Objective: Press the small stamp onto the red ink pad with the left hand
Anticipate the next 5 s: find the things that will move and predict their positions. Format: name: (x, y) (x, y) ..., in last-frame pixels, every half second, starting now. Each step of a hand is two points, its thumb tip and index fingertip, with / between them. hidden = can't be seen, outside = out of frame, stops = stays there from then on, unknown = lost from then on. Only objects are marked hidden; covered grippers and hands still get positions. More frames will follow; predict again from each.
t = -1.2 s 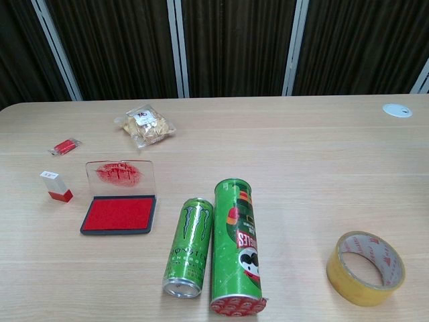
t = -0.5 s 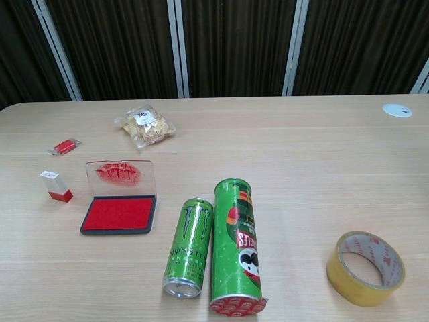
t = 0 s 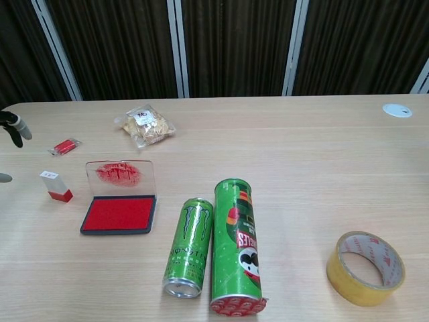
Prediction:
small white stamp with red base: (57, 187) (57, 187) (57, 187) (57, 187) (58, 187) (60, 185) (65, 176) (90, 180) (113, 195) (117, 203) (119, 207)
red ink pad with clear lid: (120, 198) (120, 198) (120, 198) (120, 198) (120, 198) (120, 198) (120, 198) (129, 199) stops
left robot hand: (11, 178)/(29, 138) (38, 181)/(48, 155) (48, 183)/(57, 163) (48, 183)/(57, 168) (50, 183)/(57, 171) (53, 181)/(58, 173) (58, 173)/(62, 164) (82, 176)/(88, 165) (106, 190)/(111, 179) (111, 198)/(116, 188) (115, 204)/(120, 192)

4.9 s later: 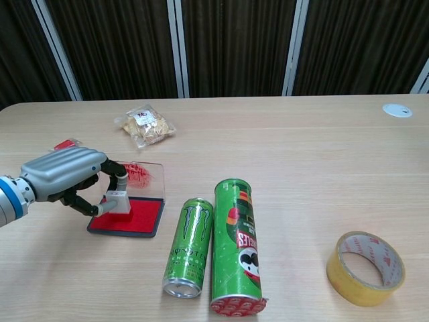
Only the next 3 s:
small white stamp with red base: (119, 207) (118, 207) (78, 169) (60, 181) (70, 189) stops
left robot hand: (115, 203)/(121, 192) (113, 205)/(118, 193) (72, 166)/(77, 154) (53, 178)/(58, 168) (63, 185)/(68, 175) (60, 184)/(66, 175) (44, 167)/(56, 148)

